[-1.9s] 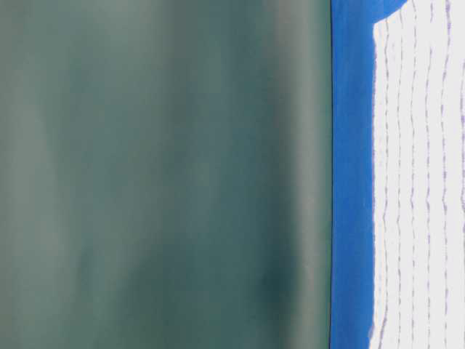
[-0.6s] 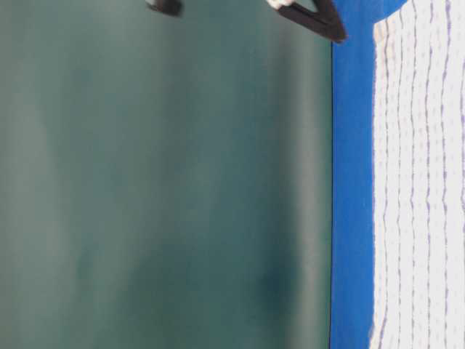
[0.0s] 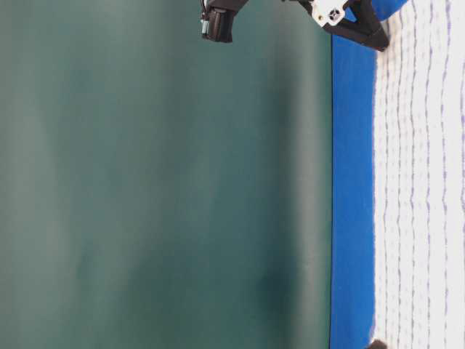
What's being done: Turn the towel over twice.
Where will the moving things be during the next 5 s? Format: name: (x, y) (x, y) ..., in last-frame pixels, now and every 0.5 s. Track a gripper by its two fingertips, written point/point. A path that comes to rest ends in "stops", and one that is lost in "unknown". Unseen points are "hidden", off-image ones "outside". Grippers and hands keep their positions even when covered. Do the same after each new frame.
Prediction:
blue-striped white towel: (429, 182) (420, 183) (379, 182) (285, 181) (248, 181) (304, 177) (378, 178) (426, 182) stops
left gripper: (384, 345)/(378, 341) (359, 340)/(354, 336) (282, 326)/(277, 323) (159, 315)/(155, 312) (130, 321)/(126, 318) outside outside outside outside outside outside
right gripper: (383, 50)/(388, 44) (364, 49)/(368, 43) (299, 45)/(303, 40) (178, 40)/(182, 36) (131, 36)/(134, 32) outside outside outside outside outside outside

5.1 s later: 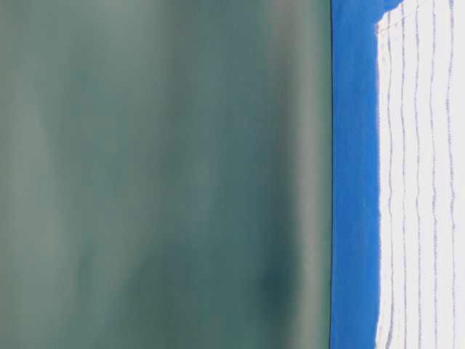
blue-striped white towel: (429, 182) (429, 182) (429, 182) (429, 182) (429, 182) (429, 182) (429, 182) (420, 182) (362, 180) (281, 175) (282, 174)
left gripper: outside outside outside outside outside outside (383, 348)/(379, 345) (358, 343)/(354, 340) (237, 319)/(233, 316) (163, 324)/(159, 320) (138, 326)/(134, 322)
right gripper: outside outside outside (259, 10)/(264, 6) (357, 36)/(362, 30) (368, 40)/(373, 34) (378, 42)/(382, 36) (360, 42)/(364, 36) (258, 39)/(261, 35) (164, 26)/(168, 22) (133, 21)/(137, 17)

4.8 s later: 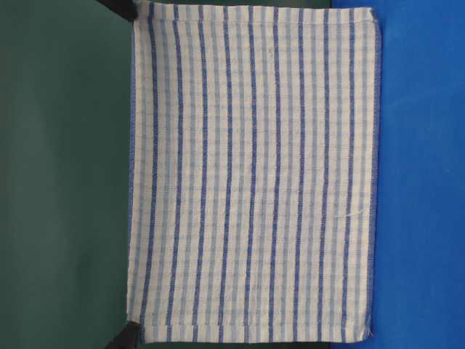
blue-striped white towel: (254, 174) (331, 173) (406, 175) (430, 179) stops

